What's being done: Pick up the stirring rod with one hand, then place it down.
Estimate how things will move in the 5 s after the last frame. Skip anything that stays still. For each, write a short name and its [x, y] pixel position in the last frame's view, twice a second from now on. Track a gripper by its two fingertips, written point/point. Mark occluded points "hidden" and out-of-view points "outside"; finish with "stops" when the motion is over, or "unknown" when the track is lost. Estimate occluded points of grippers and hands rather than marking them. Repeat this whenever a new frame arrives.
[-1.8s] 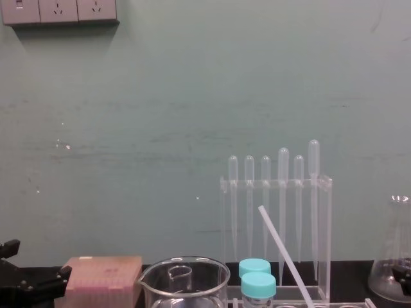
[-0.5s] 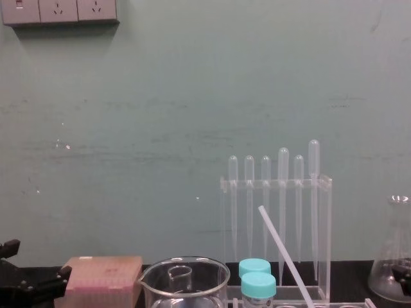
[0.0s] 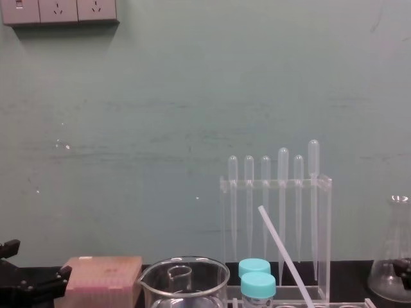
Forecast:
white stirring rod: [301, 286] [301, 286] [301, 286] [301, 286] [301, 286] [301, 286] [302, 279] [304, 267] [314, 223] [326, 160] [328, 115]
right black gripper: [396, 266]/[410, 245] [328, 224]/[363, 212] [280, 234]/[316, 221] [257, 245]/[291, 232] [257, 245]/[283, 234] [260, 243]/[278, 235] [268, 233]/[280, 228] [277, 219]/[288, 216] [299, 174]/[309, 173] [323, 110]/[333, 110] [325, 61]/[334, 63]

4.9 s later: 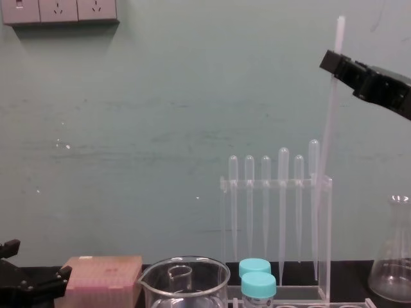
white stirring rod: [328, 114] [328, 117] [328, 120] [328, 123] [328, 125] [326, 128] [324, 131] [325, 164] [324, 199] [320, 220] [311, 233]
right black gripper: [326, 60]/[335, 62] [324, 64]/[333, 66] [323, 68]/[332, 69] [322, 71]/[332, 72] [322, 73]/[332, 74] [321, 75]/[330, 76] [318, 79]/[328, 80] [316, 111]/[325, 112] [313, 146]/[323, 146] [308, 168]/[319, 166] [299, 182]/[310, 180]

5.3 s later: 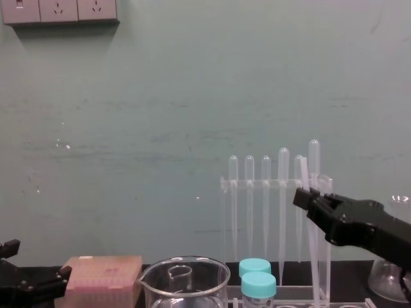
white stirring rod: [312, 248] [312, 267] [311, 273] [304, 279] [302, 286] stops
right black gripper: [298, 198]/[310, 195] [297, 216]/[308, 213] [296, 223]/[308, 219] [287, 224]/[307, 217] [305, 231]/[337, 220] [375, 247]/[410, 235] [385, 254]/[410, 240] stops

